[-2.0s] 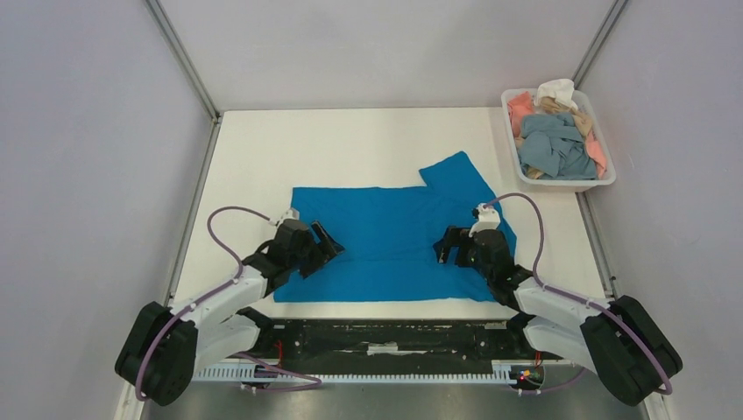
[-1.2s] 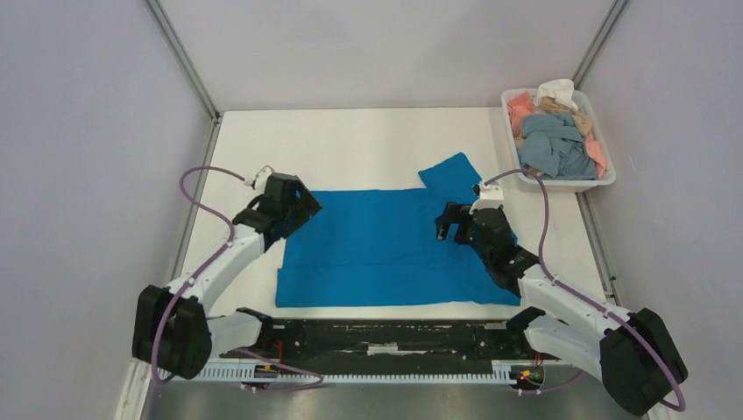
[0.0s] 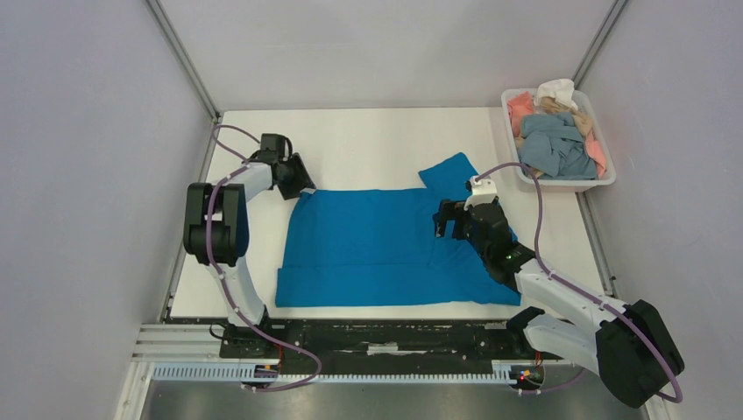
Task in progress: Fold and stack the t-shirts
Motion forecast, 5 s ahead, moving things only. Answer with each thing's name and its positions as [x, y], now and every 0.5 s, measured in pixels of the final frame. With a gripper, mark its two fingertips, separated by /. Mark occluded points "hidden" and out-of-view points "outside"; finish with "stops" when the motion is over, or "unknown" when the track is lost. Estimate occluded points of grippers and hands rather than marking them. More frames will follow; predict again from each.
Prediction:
blue t-shirt: [399, 241] [399, 241] [399, 241] [399, 241] [399, 241] [399, 242] [399, 244] [399, 249] [397, 261] stops
robot's left gripper: [303, 194]/[315, 187] [303, 200]/[310, 197] [304, 198]/[304, 198] [297, 202]/[297, 202] [296, 201]/[296, 201] [296, 201]/[296, 201] [297, 200]/[297, 200] [294, 210]/[294, 210] [289, 231]/[289, 231] [275, 250]/[291, 239] [290, 239]/[310, 225]
robot's right gripper: [434, 215]/[466, 212] [437, 215]/[469, 212] [439, 214]/[471, 211] [438, 169]/[471, 170] [442, 150]/[468, 150] [453, 162]/[464, 163] [462, 171]/[463, 171] [468, 193]/[468, 193] [479, 224]/[480, 224] [472, 260]/[489, 262] [460, 244]/[492, 246]

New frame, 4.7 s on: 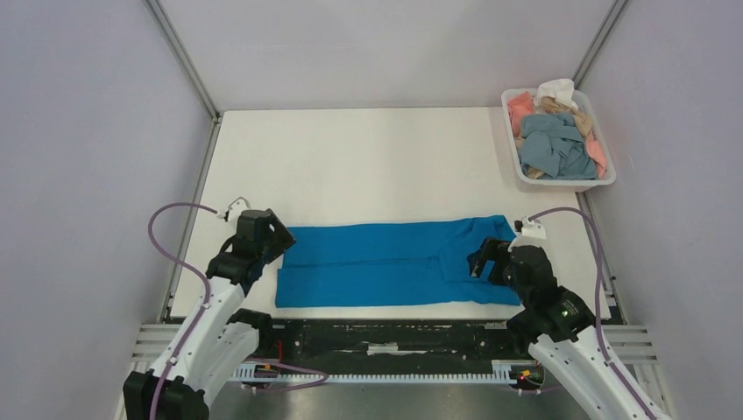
blue t-shirt: [397, 263] [397, 263] [395, 258] [393, 240] [394, 216] stops
robot's left gripper: [270, 250]/[290, 234] [307, 243]/[328, 231] [306, 248]/[328, 236] [328, 255]/[351, 245] [373, 274]/[396, 265] [370, 267]/[397, 261] [342, 276]/[370, 275] [336, 288]/[361, 285] [350, 293]/[355, 292] stops
robot's right gripper: [468, 257]/[498, 261] [448, 238]/[480, 240] [455, 246]/[486, 253] [423, 178]/[450, 189] [374, 124]/[392, 131] [373, 120]/[396, 123] [406, 224]/[431, 219] [417, 279]/[440, 271] [412, 296]/[432, 286] [418, 305]/[433, 298] [428, 304]/[428, 304]

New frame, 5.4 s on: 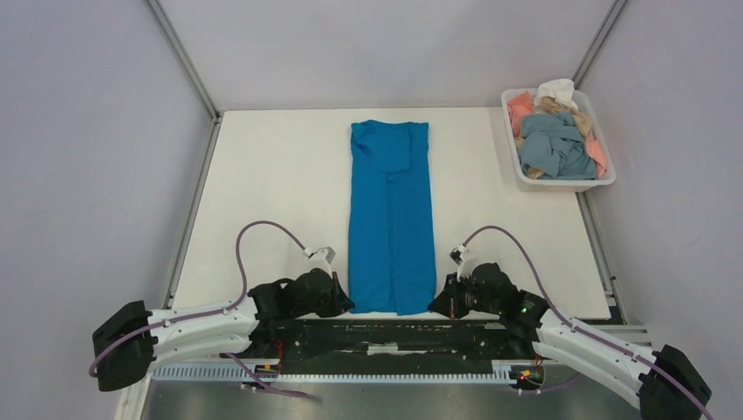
blue t-shirt: [391, 217] [390, 203] [390, 190] [390, 182] stops
robot's left gripper: [353, 304]/[353, 304] [358, 269]/[358, 269] [358, 221]/[358, 221] [358, 183]/[358, 183] [359, 176]/[359, 176] [345, 170]/[367, 164] [339, 216]/[361, 209] [336, 223]/[359, 216] [341, 230]/[361, 223] [350, 229]/[355, 228] [354, 229]/[354, 229]
robot's right gripper: [429, 308]/[429, 308] [424, 277]/[425, 276] [421, 225]/[421, 225] [423, 194]/[423, 194] [422, 183]/[422, 183] [411, 171]/[437, 170] [390, 204]/[412, 199] [380, 170]/[403, 166] [406, 163]/[435, 159] [430, 219]/[457, 220] [424, 229]/[440, 229]

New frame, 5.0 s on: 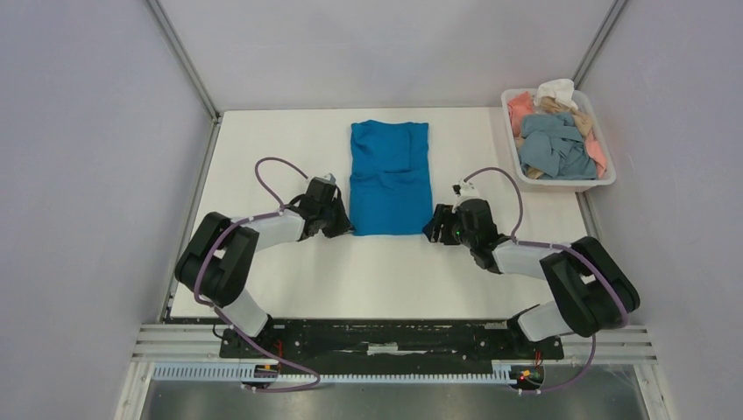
blue t-shirt: [390, 179] [390, 182] [389, 217] [385, 230] [384, 230] [383, 211] [384, 199] [385, 192] [383, 186] stops
robot's left gripper: [354, 229]/[354, 229] [353, 233]/[353, 233] [351, 276]/[351, 276] [352, 301]/[352, 301] [355, 283]/[355, 283] [354, 237]/[354, 237] [341, 194]/[341, 194] [342, 165]/[342, 165] [348, 159]/[348, 159] [341, 157]/[361, 146] [343, 183]/[357, 178]
robot's right gripper: [424, 229]/[440, 229] [426, 234]/[426, 234] [427, 278]/[427, 278] [425, 302]/[425, 302] [427, 283]/[428, 283] [425, 243]/[426, 243] [430, 194]/[431, 194] [427, 165]/[427, 165] [420, 158]/[422, 158] [411, 154]/[436, 154] [426, 191]/[452, 187]

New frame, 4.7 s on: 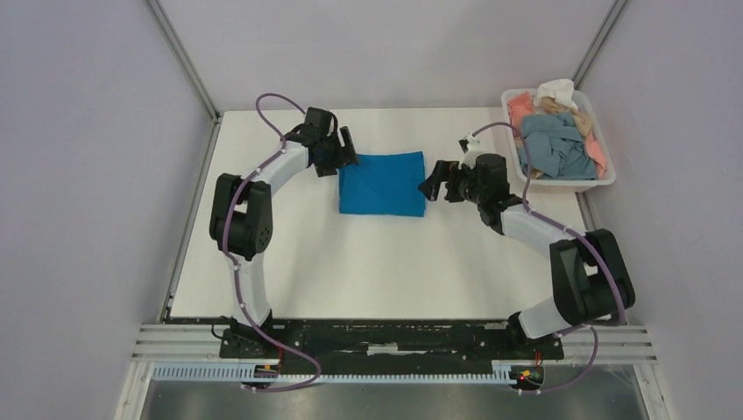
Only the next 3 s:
blue t-shirt: [382, 184] [377, 182] [336, 166] [283, 147] [262, 139] stops
robot's left gripper: [338, 172]/[360, 163] [349, 182]/[349, 182] [309, 156]/[309, 156] [249, 143]/[249, 143] [226, 131]/[244, 128] [256, 111]/[280, 104] [315, 223]/[338, 220]
robot's right gripper: [420, 186]/[445, 184] [430, 194]/[457, 190] [441, 197]/[470, 194] [450, 196]/[481, 195] [449, 201]/[479, 200] [453, 203]/[484, 203] [463, 227]/[493, 229]

